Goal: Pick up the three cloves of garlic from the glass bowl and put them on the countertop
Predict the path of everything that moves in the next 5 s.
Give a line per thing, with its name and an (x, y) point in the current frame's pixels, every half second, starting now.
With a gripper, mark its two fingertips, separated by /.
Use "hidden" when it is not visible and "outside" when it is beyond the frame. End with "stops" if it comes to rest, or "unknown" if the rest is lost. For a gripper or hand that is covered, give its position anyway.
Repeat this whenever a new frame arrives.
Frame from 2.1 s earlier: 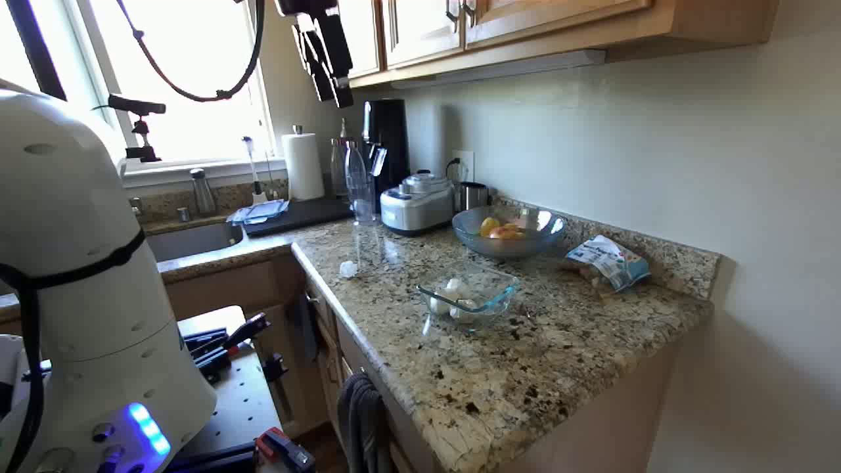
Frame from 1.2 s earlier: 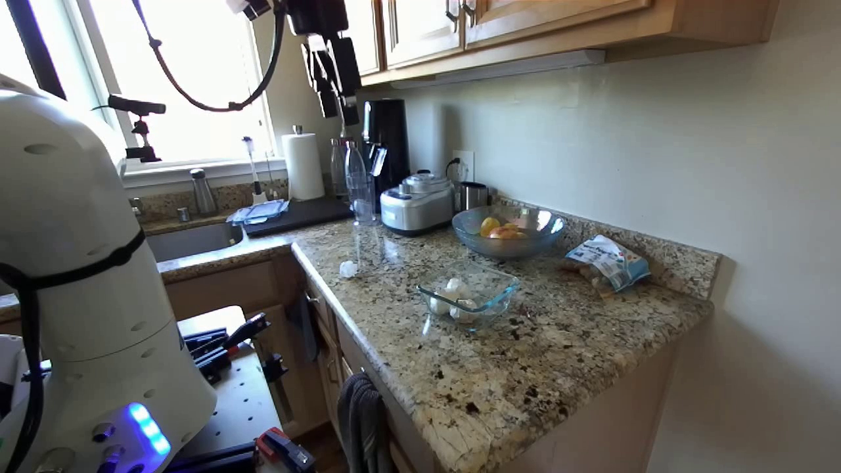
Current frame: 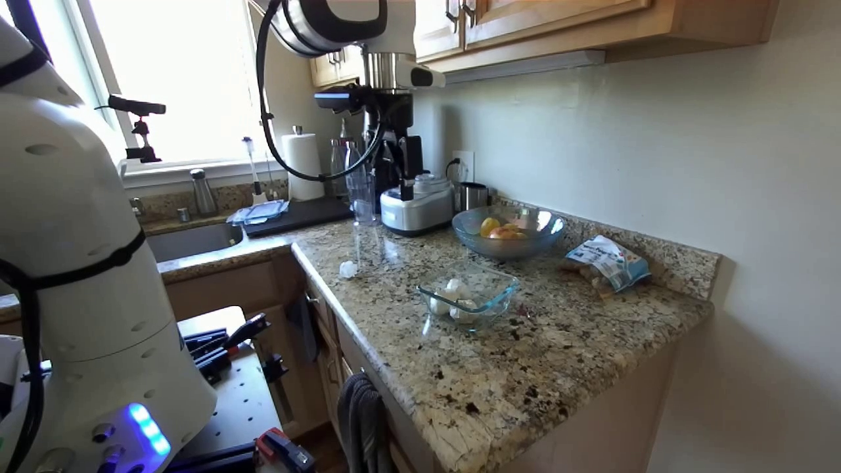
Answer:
gripper: (407, 199)/(383, 189) (416, 199)/(391, 189) (450, 225)/(422, 215) (473, 255)/(442, 244) (483, 275)/(449, 265) (487, 292)/(455, 279) (483, 301)/(460, 284) (471, 306)/(454, 288) (468, 311)/(453, 293) (474, 309)/(461, 290) (477, 311)/(466, 290)

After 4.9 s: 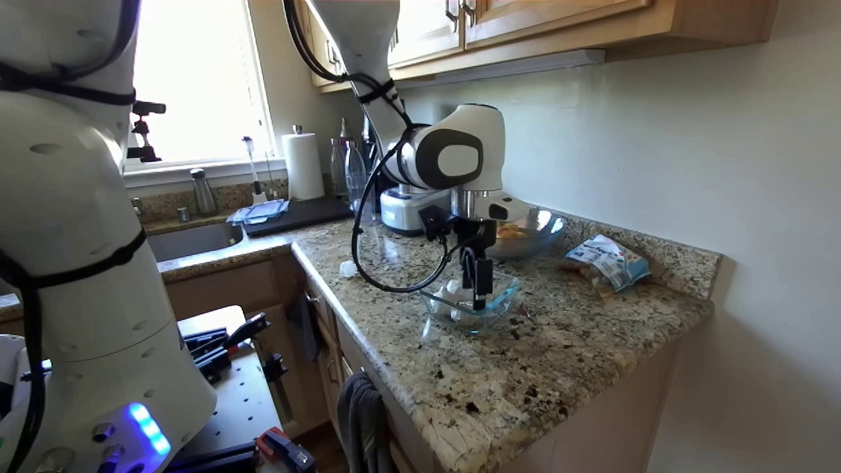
off-white garlic bulb: (464, 313) (462, 313) (461, 313) (461, 314) (463, 310) (466, 305) (472, 275) (460, 229) (426, 224) (414, 248) (416, 263)
gripper: (479, 309)/(468, 289) (472, 314)/(462, 294) (469, 316)/(460, 296) (469, 317)/(461, 300) (469, 327)/(461, 309) (472, 318)/(468, 308) (484, 288)/(479, 279) (473, 233)/(466, 226) (434, 226)/(426, 220) (423, 250)/(412, 247) (424, 259)/(412, 256)

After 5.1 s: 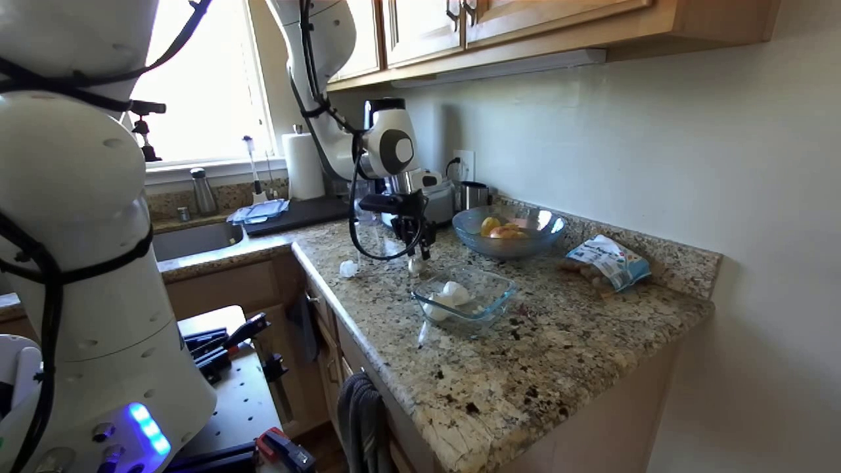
gripper: (426, 257)/(412, 254) (441, 228)/(418, 221) (468, 212)/(446, 204) (478, 247)/(458, 236) (482, 278)/(464, 262) (477, 295)/(463, 275) (472, 298)/(459, 278) (466, 302)/(454, 282) (466, 307)/(453, 287) (471, 307)/(462, 294) (473, 310)/(461, 290)

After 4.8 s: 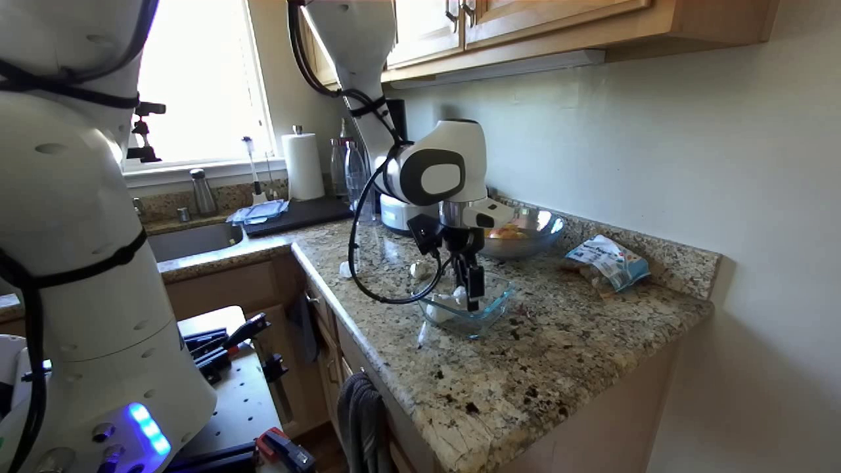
small white garlic bulb: (463, 296) (465, 298) (468, 292) (470, 284) (462, 260) (438, 226) (402, 231) (396, 251) (397, 260) stops
gripper: (473, 308)/(462, 291) (472, 313)/(463, 297) (470, 311)/(465, 302) (474, 306)/(469, 298) (467, 271)/(460, 264) (445, 233)/(436, 228) (406, 233)/(397, 229) (397, 254)/(387, 250) (402, 263)/(390, 259) (412, 235)/(387, 229) (440, 213)/(412, 208)

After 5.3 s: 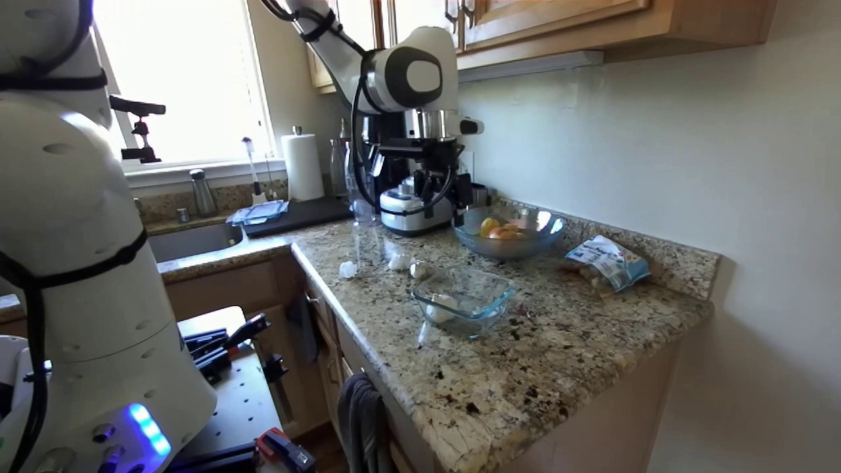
large white garlic bulb: (442, 309) (442, 309) (442, 309) (442, 309) (442, 309) (442, 309) (442, 309) (447, 311) (452, 313) (457, 314) (459, 315)
gripper: (459, 225)/(431, 217) (477, 262)/(454, 248) (467, 287)/(447, 270) (463, 300)/(437, 284) (461, 298)/(429, 281) (461, 302)/(424, 288) (461, 307)/(423, 294) (466, 312)/(427, 300) (476, 314)/(437, 304) (491, 310)/(452, 302) (490, 316)/(452, 306)

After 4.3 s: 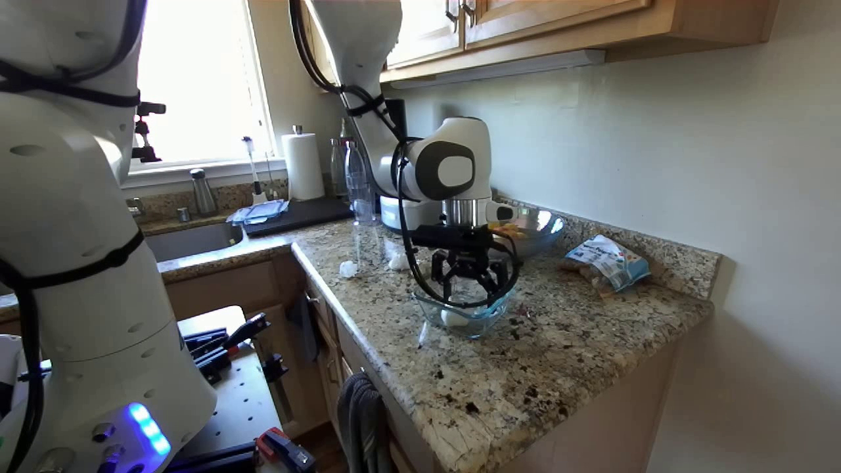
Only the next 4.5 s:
large white garlic bulb: (456, 314) (458, 315) (461, 316) (463, 314) (468, 269) (451, 231) (434, 242) (418, 257) (402, 272) (399, 274)
gripper: (489, 310)/(449, 302) (492, 314)/(453, 305) (483, 321)/(454, 312) (480, 321)/(455, 313) (485, 276)/(461, 271) (469, 231)/(448, 228) (428, 235)/(410, 231) (415, 262)/(397, 257) (414, 271)/(394, 266) (423, 238)/(396, 231)

